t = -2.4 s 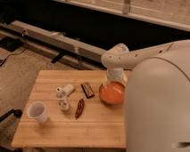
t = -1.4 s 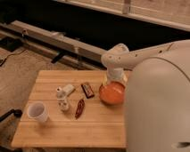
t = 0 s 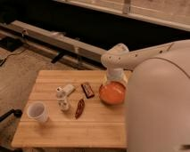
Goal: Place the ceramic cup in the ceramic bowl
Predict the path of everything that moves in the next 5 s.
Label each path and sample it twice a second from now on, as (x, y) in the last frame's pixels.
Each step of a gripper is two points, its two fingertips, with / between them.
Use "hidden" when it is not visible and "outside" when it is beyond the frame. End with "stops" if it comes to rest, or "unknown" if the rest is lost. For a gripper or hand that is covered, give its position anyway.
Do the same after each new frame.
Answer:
robot gripper: (104, 85)/(126, 85) (93, 97)/(114, 90) (83, 108)/(102, 96) (73, 119)/(89, 102) (63, 117)/(81, 104) (48, 128)/(71, 109) (38, 129)/(61, 108) (27, 129)/(50, 108) (19, 129)/(41, 108) (17, 130)/(38, 109) (16, 133)/(37, 111)

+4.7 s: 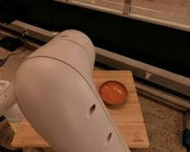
white cup: hidden hidden hidden hidden hidden (55, 110) (80, 99) (94, 90) (108, 81) hidden hidden
robot gripper: (17, 132)/(37, 110) (16, 134)/(37, 111) (22, 130)/(37, 111) (29, 123)/(37, 110) (31, 120)/(39, 108) (52, 118)/(58, 104) (74, 109)/(83, 95) (89, 99)/(98, 87) (103, 89)/(113, 80) (106, 89)/(116, 81) (106, 92)/(117, 84)

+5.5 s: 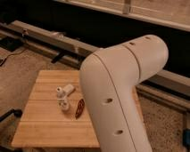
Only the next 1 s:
robot gripper: (107, 95)/(118, 87) (105, 94)/(120, 87) (104, 94)/(123, 86)

